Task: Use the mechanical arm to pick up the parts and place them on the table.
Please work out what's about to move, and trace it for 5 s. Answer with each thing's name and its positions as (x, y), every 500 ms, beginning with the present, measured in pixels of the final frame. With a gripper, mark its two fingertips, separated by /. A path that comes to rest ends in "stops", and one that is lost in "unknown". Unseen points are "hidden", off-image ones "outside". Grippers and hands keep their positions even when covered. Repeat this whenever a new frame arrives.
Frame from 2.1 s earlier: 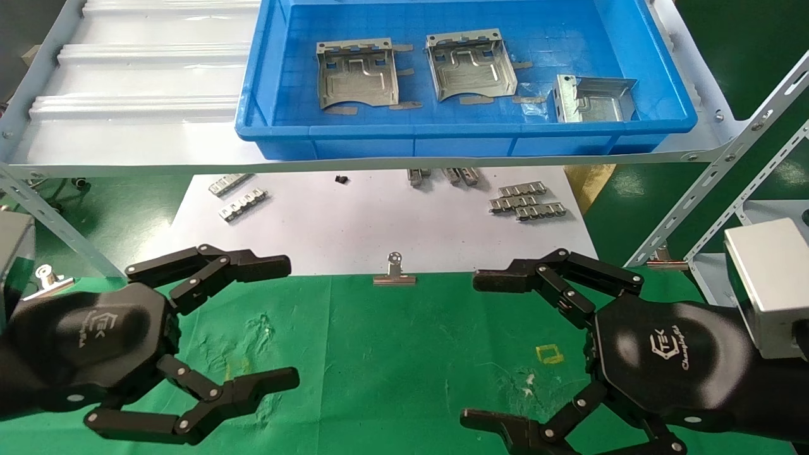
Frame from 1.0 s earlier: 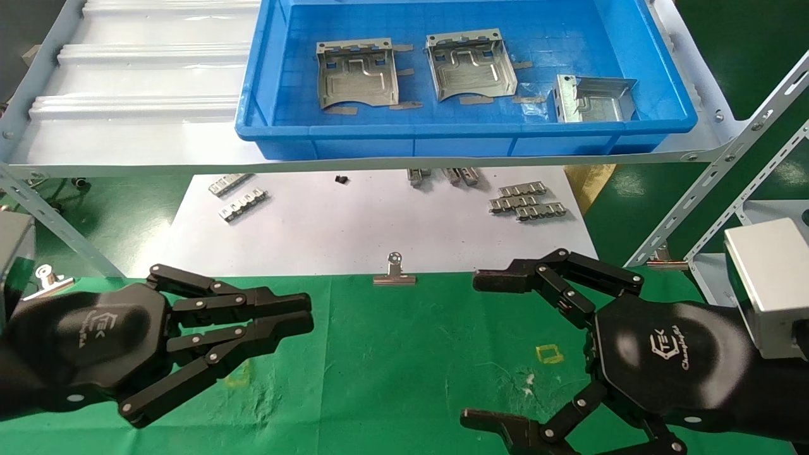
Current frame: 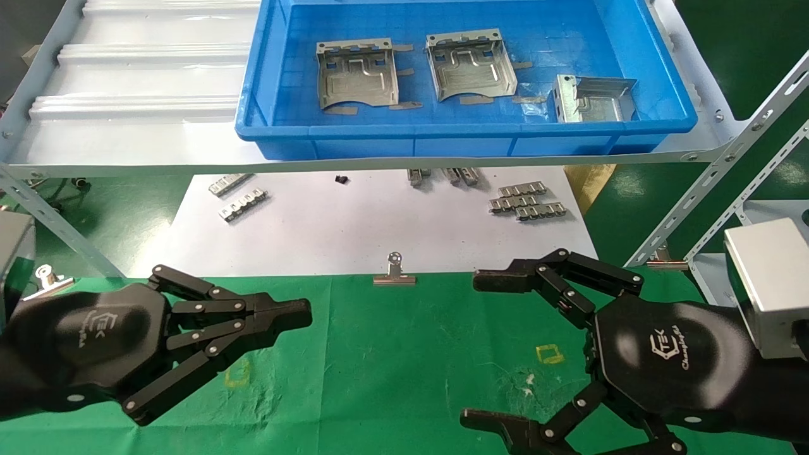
silver sheet-metal bracket: (470, 64) (470, 64) (470, 64) (470, 64) (470, 64) (470, 64) (467, 60) (462, 39) (465, 28) (474, 30) (479, 137)
robot's left gripper: (299, 292)/(299, 287) (299, 292)/(299, 287) (299, 292)/(299, 287) (299, 292)/(299, 287) (299, 296)/(298, 284) (297, 312)/(293, 270) (287, 336)/(283, 254) (280, 347)/(275, 248) stops
robot's right gripper: (478, 434)/(479, 317) (467, 315)/(482, 227) (420, 106)/(456, 65) (403, 94)/(440, 62) (411, 86)/(449, 63) (415, 90)/(443, 74) (424, 87)/(435, 80) (432, 72)/(435, 71) (434, 52)/(436, 50) (443, 75)/(444, 72) (467, 175)/(467, 171)

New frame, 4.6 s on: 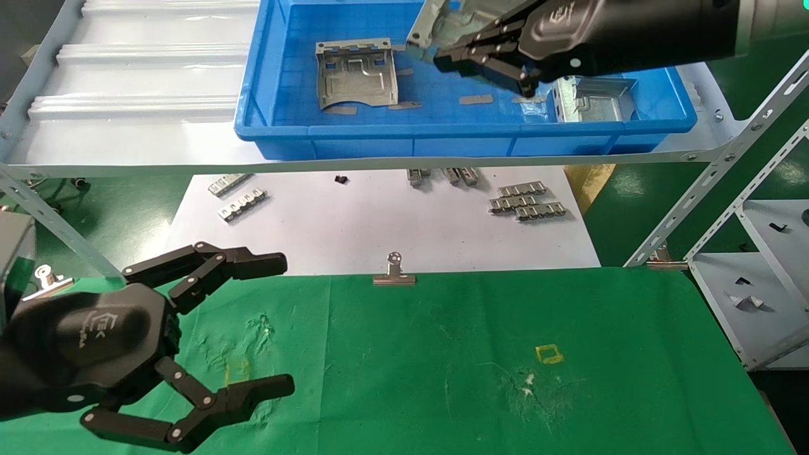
silver sheet-metal bracket: (475, 30) (481, 163) (525, 323) (554, 350) (557, 345) (555, 341) stops
robot's right gripper: (445, 89)/(446, 86) (475, 207)/(475, 203) (536, 386)/(535, 382) (567, 409)/(566, 405) (564, 395)/(563, 392) (564, 389)/(562, 385) (548, 370)/(545, 355) (538, 366)/(534, 325) (512, 380)/(509, 320) (481, 383)/(482, 313) (468, 388)/(472, 306)

